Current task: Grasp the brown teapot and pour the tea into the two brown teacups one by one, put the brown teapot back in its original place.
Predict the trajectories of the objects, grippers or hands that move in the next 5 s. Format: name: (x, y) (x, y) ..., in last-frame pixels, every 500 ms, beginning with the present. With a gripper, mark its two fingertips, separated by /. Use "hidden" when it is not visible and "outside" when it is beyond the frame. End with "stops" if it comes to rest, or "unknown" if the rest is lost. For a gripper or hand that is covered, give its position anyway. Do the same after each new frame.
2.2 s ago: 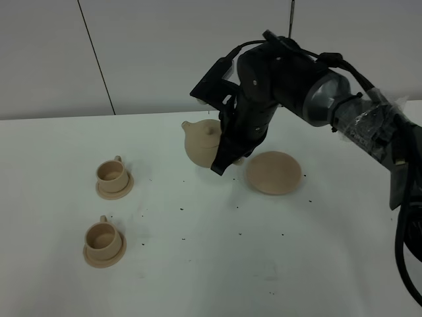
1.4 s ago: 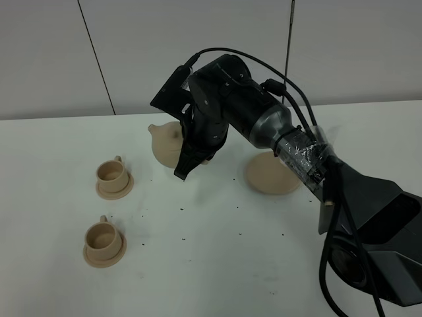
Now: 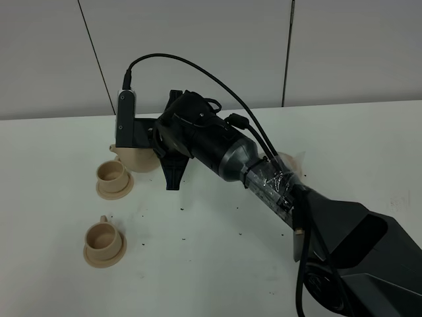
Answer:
brown teapot: (140, 151) (139, 146) (138, 141) (137, 138) (135, 141) (136, 140) (133, 139) (130, 140) (130, 141) (131, 142) (133, 143)
black robot gripper: (162, 158)/(164, 151) (161, 152)/(162, 145) (161, 146)/(161, 138) (159, 141)/(159, 134) (158, 142)/(157, 135) (158, 140)/(156, 132) (156, 137)/(153, 130) stops

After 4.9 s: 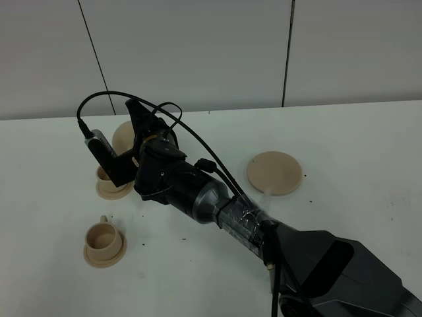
brown teapot: (133, 143) (134, 143) (130, 143) (129, 141) (127, 138) stops
black robot gripper: (156, 137)/(152, 131) (156, 137)/(152, 131) (152, 135)/(148, 129) (151, 132)/(146, 126) (150, 127)/(144, 122) (150, 126)/(144, 120) stops

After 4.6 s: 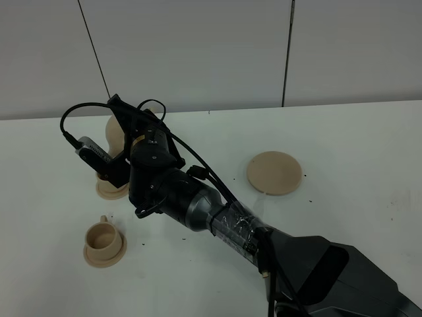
brown teapot: (127, 136) (127, 136) (126, 136) (126, 134) (129, 135) (128, 140) (127, 137) (125, 138) (125, 151) (135, 162) (144, 171)
black robot gripper: (148, 123)/(143, 118) (148, 123)/(143, 118) (148, 122)/(143, 117) (148, 123)/(143, 117) (151, 126)/(146, 120) (151, 132)/(147, 127) (153, 137)/(150, 130) (151, 146)/(152, 138) (149, 163)/(152, 155) (157, 175)/(161, 168) (165, 184)/(169, 177)

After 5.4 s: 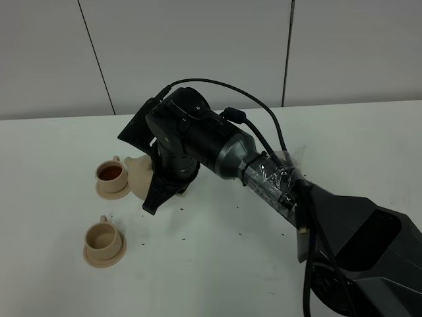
brown teapot: (150, 178) (161, 177) (175, 183) (192, 233) (159, 229) (139, 219) (135, 213) (132, 206) (125, 203) (119, 201) (119, 202)
black robot gripper: (171, 191)/(175, 184) (183, 190)/(187, 183) (199, 197)/(203, 189) (220, 239)/(222, 231) (187, 234)/(187, 226) (168, 221)/(167, 213) (163, 210)/(160, 202) (159, 201)/(155, 194) (153, 196)/(148, 190) (147, 192)/(142, 186) (147, 191)/(141, 185)

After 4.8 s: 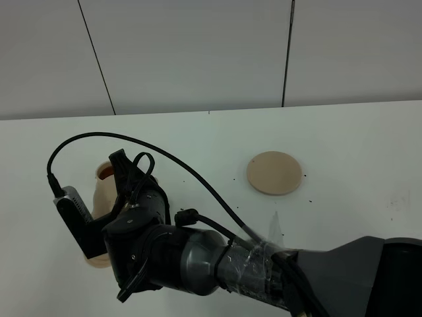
brown teapot: (118, 200) (121, 205) (122, 204) (122, 204) (124, 207) (124, 207) (124, 206) (122, 205) stops

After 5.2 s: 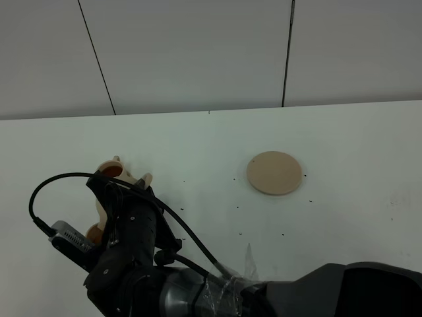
brown teapot: (120, 205) (120, 203) (120, 200) (119, 198) (118, 197) stops
black robot gripper: (144, 185)/(138, 180) (143, 183)/(137, 178) (142, 180)/(136, 176) (141, 177)/(135, 173) (140, 176)/(134, 172) (140, 177)/(134, 173) (137, 176)/(132, 173) stops

